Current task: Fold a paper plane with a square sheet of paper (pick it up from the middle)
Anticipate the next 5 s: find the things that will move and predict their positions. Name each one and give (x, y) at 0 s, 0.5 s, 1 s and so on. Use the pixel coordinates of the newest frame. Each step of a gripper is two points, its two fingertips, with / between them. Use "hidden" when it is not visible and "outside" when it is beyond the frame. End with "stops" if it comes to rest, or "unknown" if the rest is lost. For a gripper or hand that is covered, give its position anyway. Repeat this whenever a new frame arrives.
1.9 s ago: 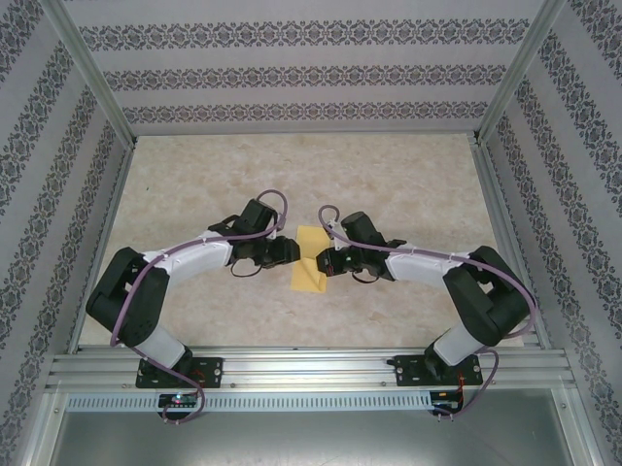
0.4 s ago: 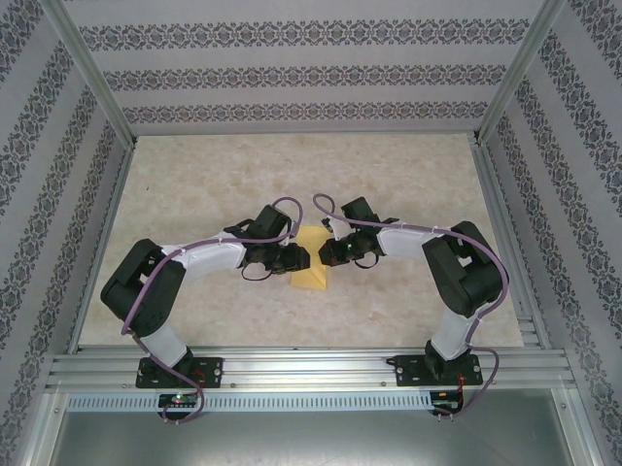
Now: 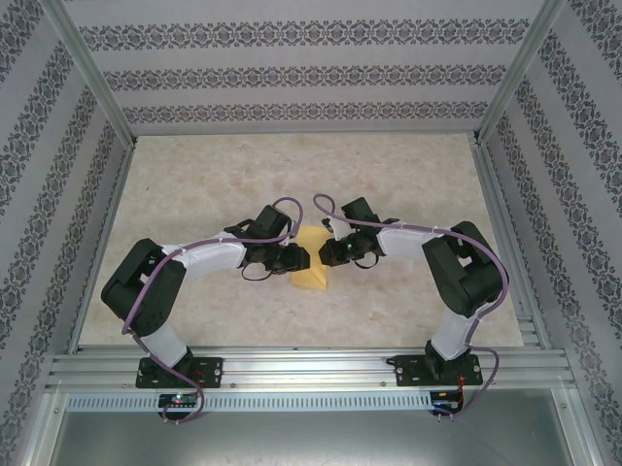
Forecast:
robot's left gripper: (299, 269)/(308, 267) (300, 267)/(308, 265) (306, 261)/(310, 260) (313, 256)/(317, 255) (313, 257)/(317, 256) (308, 264)/(312, 262) stops
robot's right gripper: (320, 260)/(320, 260) (321, 262)/(322, 262) (322, 263)/(322, 263) (322, 263)/(322, 263) (321, 263)/(322, 263) (319, 263)/(320, 263) (318, 254)/(325, 254) (315, 271)/(316, 271) (311, 277)/(312, 277) (315, 285)/(316, 286) (318, 288)/(320, 289)

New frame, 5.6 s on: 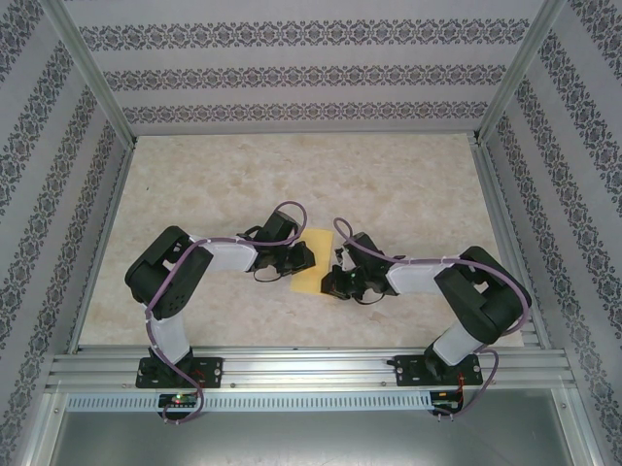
robot's left gripper: (310, 266)/(313, 265) (310, 266)/(313, 265) (310, 266)/(313, 265) (309, 265)/(315, 262) (309, 269)/(313, 267) (309, 268)/(313, 266) (305, 264)/(309, 263) (297, 256)/(301, 254) (290, 251)/(294, 248) (304, 253)/(308, 251) (305, 264)/(309, 262)

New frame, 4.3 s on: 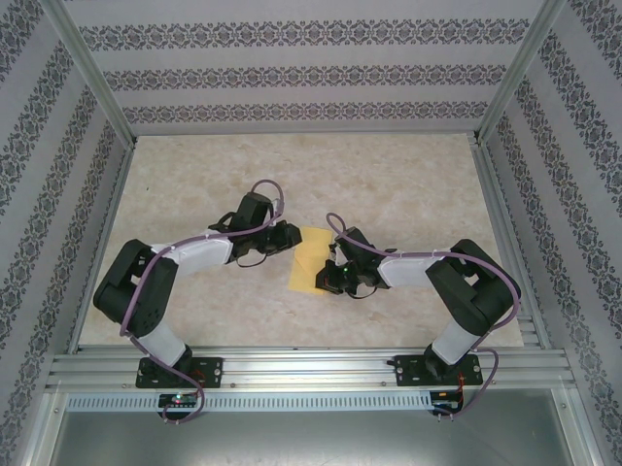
robot's left gripper: (296, 242)/(301, 240) (305, 264)/(309, 262) (305, 264)/(309, 262) (304, 263)/(308, 261) (305, 262)/(308, 261) (304, 262)/(308, 261) (304, 262)/(308, 261) stops
robot's right gripper: (316, 288)/(316, 288) (316, 288)/(316, 288) (306, 272)/(307, 272) (305, 274)/(306, 275) (306, 280)/(307, 280) (313, 287)/(315, 288) (317, 294)/(319, 295) (323, 281)/(331, 284) (318, 262)/(328, 267) (317, 263)/(325, 267) (313, 262)/(319, 266)

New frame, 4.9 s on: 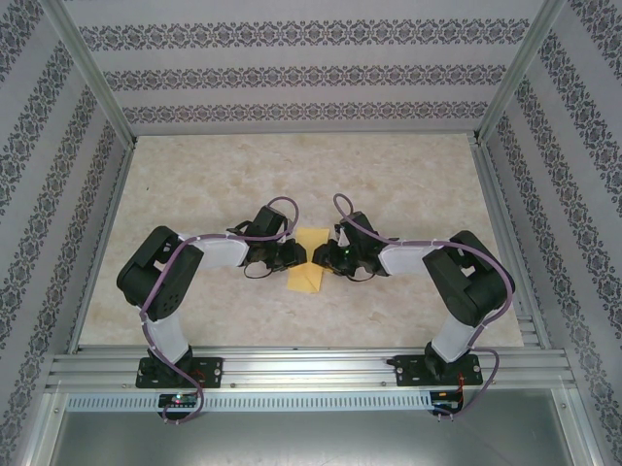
yellow folded paper: (308, 259) (309, 259) (322, 246) (341, 237) (324, 256) (299, 263) stops
robot's left gripper: (300, 263)/(305, 261) (299, 262)/(304, 260) (276, 239)/(286, 235) (224, 251)/(239, 243) (191, 261)/(208, 249) (203, 264)/(222, 253) (265, 264)/(276, 260) (278, 255)/(291, 250) (281, 256)/(294, 251) (287, 251)/(300, 247) (283, 245)/(292, 243)
robot's right gripper: (313, 261)/(319, 265) (313, 264)/(317, 266) (319, 251)/(319, 252) (357, 233)/(357, 233) (313, 262)/(316, 261) (281, 259)/(296, 260) (310, 249)/(321, 253) (309, 259)/(319, 263) (313, 264)/(323, 268) stops

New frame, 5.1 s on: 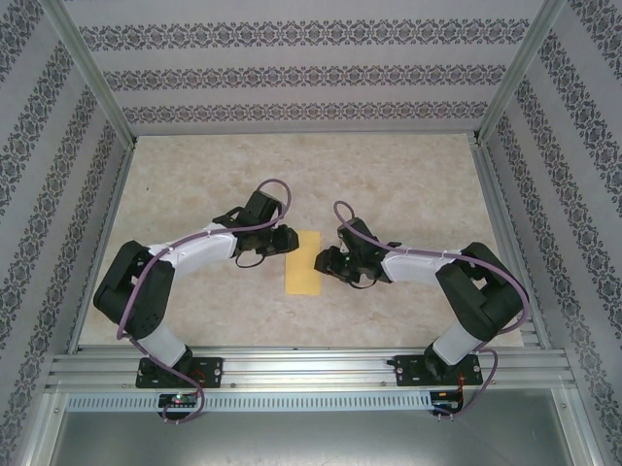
robot's left gripper: (288, 247)/(295, 245) (290, 256)/(296, 255) (289, 262)/(294, 261) (288, 262)/(294, 261) (288, 262)/(294, 261) (288, 262)/(294, 261) (284, 260)/(294, 258) (298, 284)/(314, 294) (300, 286)/(315, 302) (301, 281)/(305, 286) (303, 284)/(303, 285)
robot's right gripper: (316, 267)/(327, 272) (312, 272)/(323, 277) (312, 271)/(324, 276) (309, 270)/(320, 276) (305, 267)/(315, 272) (306, 261)/(315, 267) (308, 264)/(310, 266) (306, 259)/(309, 261) (306, 259)/(310, 261) (307, 258)/(311, 261) (310, 259)/(316, 263)

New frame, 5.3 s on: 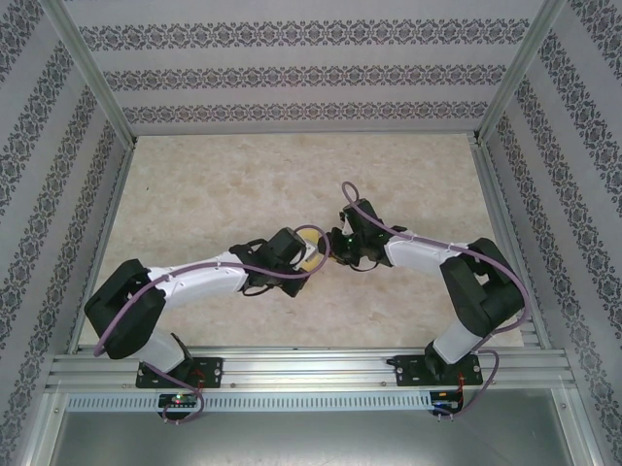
robot's left gripper: (301, 281)/(302, 281) (302, 279)/(302, 279) (297, 276)/(298, 276) (291, 272)/(292, 272) (292, 265)/(293, 266) (288, 266)/(290, 266) stops
robot's right gripper: (317, 251)/(323, 255) (307, 240)/(309, 241) (307, 248)/(309, 249) stops

